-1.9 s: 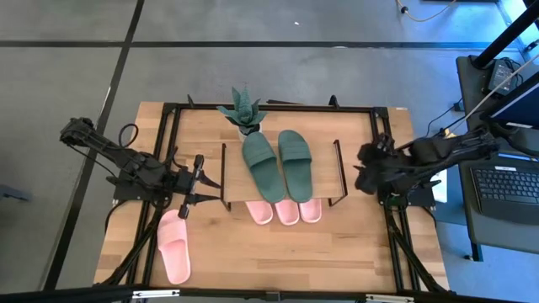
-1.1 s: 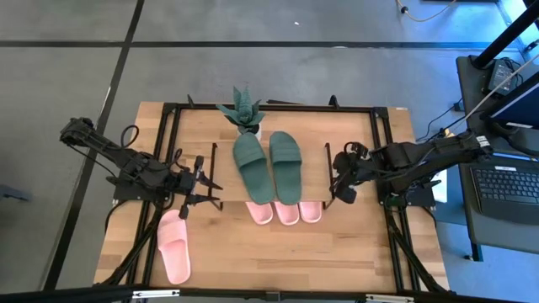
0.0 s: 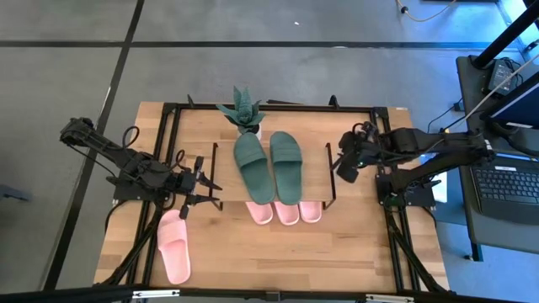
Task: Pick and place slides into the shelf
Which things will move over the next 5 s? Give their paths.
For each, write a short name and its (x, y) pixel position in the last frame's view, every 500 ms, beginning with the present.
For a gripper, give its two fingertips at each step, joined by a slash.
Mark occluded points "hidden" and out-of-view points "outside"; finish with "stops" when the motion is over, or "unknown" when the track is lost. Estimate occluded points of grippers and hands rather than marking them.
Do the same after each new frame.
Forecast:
wooden shelf with black frame: (273, 174) (271, 174) (267, 174) (263, 175) (258, 175) stops
green slide sandal: (254, 167) (253, 168) (249, 169) (245, 169) (241, 169) stops
green slide sandal: (287, 167) (285, 168) (282, 169) (278, 169) (274, 169) stops
pink slide sandal: (309, 190) (309, 190) (307, 191) (302, 192) (298, 193) stops
robot's left gripper: (222, 190)/(220, 199) (222, 190)/(220, 199) (222, 190)/(220, 199) (222, 190)/(220, 199) (221, 189)/(219, 198) (208, 214)/(201, 222) (208, 240)/(203, 250) (200, 255)/(201, 264) (180, 247)/(183, 255) (177, 241)/(180, 249) (172, 237)/(176, 244)
robot's right gripper: (337, 154)/(343, 143) (336, 165)/(341, 155) (326, 169)/(331, 158) (318, 170)/(323, 159) (321, 161)/(325, 150) (332, 170)/(334, 157) (339, 167)/(340, 154) (338, 166)/(340, 153) (336, 167)/(338, 154) stops

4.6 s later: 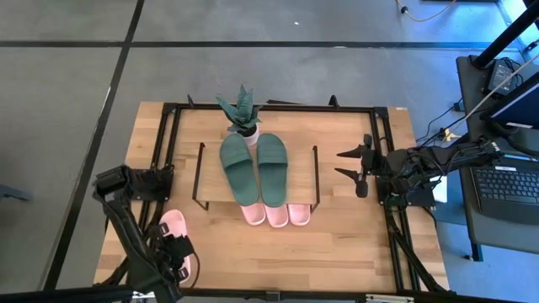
pink slide sandal: (174, 247) (174, 247) (174, 247) (174, 246) (180, 247) (192, 251) (218, 251) (235, 243) (233, 235) (231, 223) (228, 212)
robot's left gripper: (176, 241)/(179, 248) (170, 237)/(174, 243) (169, 235)/(172, 241) (171, 232)/(174, 239) (172, 233)/(172, 234) (179, 236)/(179, 236) (222, 232)/(222, 233) (232, 230)/(232, 230) (229, 221)/(229, 221) (230, 210)/(230, 210) (223, 199)/(223, 199)

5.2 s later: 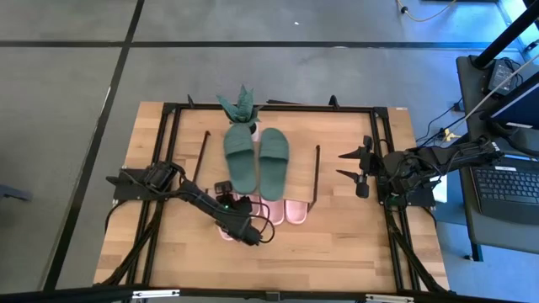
pink slide sandal: (227, 208) (227, 208) (227, 208) (224, 202) (223, 198) stops
robot's left gripper: (225, 197)/(225, 197) (225, 194)/(226, 197) (225, 197)/(226, 200) (231, 200)/(232, 204) (229, 203)/(230, 209) (244, 222)/(248, 233) (257, 234)/(261, 246) (256, 237)/(260, 248) (248, 240)/(252, 250) (235, 234)/(239, 244) (230, 229)/(233, 240)

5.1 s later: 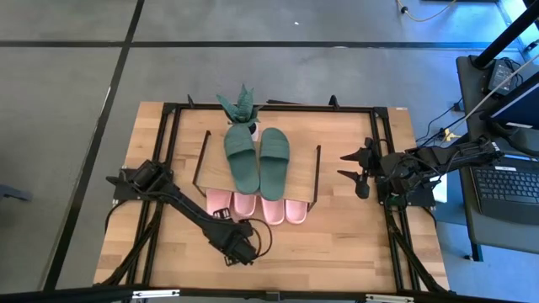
pink slide sandal: (219, 197) (219, 197) (219, 197) (219, 194) (221, 181) stops
robot's left gripper: (230, 232)/(233, 242) (222, 244)/(225, 256) (210, 233)/(212, 244) (213, 228)/(215, 239) (217, 216)/(219, 227) (214, 214)/(217, 225) (218, 204)/(222, 215) (209, 157)/(215, 169) (191, 136)/(198, 145) (189, 137)/(196, 145) (204, 164)/(205, 176)
robot's right gripper: (337, 171)/(340, 159) (336, 170)/(339, 159) (336, 170)/(339, 159) (336, 169)/(338, 158) (336, 169)/(338, 158) (336, 169)/(339, 158) (335, 164)/(339, 153) (340, 154)/(342, 142) (348, 139)/(352, 127) (349, 134)/(354, 122) (350, 132)/(354, 120)

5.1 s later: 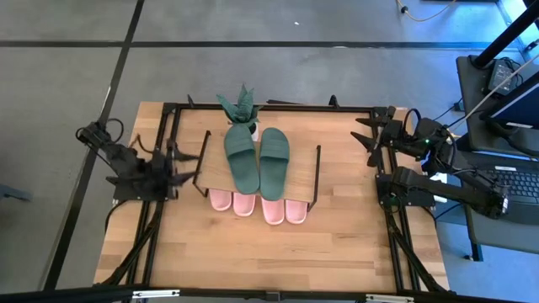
robot's left gripper: (202, 160)/(202, 172) (196, 144)/(199, 155) (199, 138)/(203, 149) (197, 129)/(202, 138) (198, 130)/(203, 139) (201, 130)/(206, 139) (201, 129)/(207, 138) (201, 127)/(207, 135) stops
robot's right gripper: (350, 131)/(355, 120) (350, 133)/(354, 122) (350, 134)/(354, 122) (350, 134)/(354, 122) (349, 136)/(353, 124) (349, 136)/(353, 124) (349, 137)/(352, 126) (349, 138)/(352, 126) (340, 136)/(344, 125) (342, 139)/(347, 129) (349, 138)/(354, 128)

